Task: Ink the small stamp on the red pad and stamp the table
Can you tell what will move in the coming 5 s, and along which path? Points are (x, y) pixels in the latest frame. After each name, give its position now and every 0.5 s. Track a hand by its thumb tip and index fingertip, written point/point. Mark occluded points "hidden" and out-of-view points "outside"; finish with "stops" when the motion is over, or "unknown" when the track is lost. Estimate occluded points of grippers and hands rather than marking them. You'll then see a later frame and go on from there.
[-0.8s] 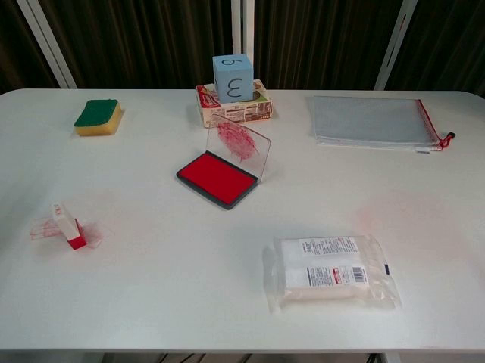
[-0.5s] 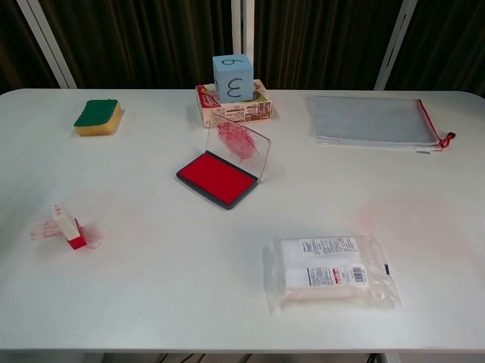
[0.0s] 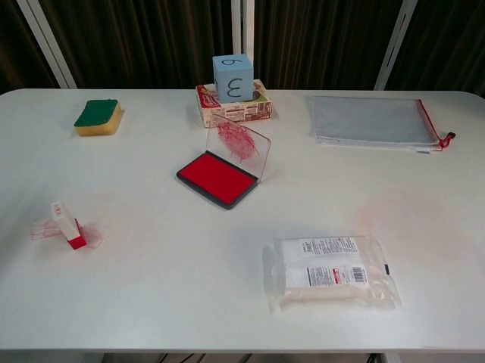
small white and red stamp: (69, 226) (69, 226) (69, 226) (69, 226) (69, 225) (70, 224) (69, 223) (91, 195) (155, 159) (203, 154) (215, 162)
silver and black robot hand: outside (0, 197)/(33, 135) (18, 219)/(58, 166) (46, 239)/(82, 203) (59, 235)/(81, 213) (63, 228)/(75, 216) (66, 229)/(71, 217) (91, 199)/(93, 184) (158, 161)/(160, 145) (208, 155)/(211, 141) (220, 164)/(223, 150)

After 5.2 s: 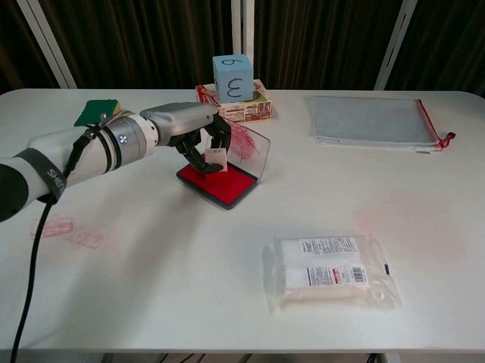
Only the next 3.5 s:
small white and red stamp: (216, 165) (204, 144) (95, 156) (54, 198) (53, 218) (64, 218) (64, 221) (62, 225)
silver and black robot hand: (221, 167)/(224, 153) (209, 146)/(212, 131) (100, 160)/(103, 144) (59, 202)/(61, 187) (56, 223)/(60, 208) (59, 219)/(77, 206) (55, 220)/(78, 204) (50, 221)/(76, 203)

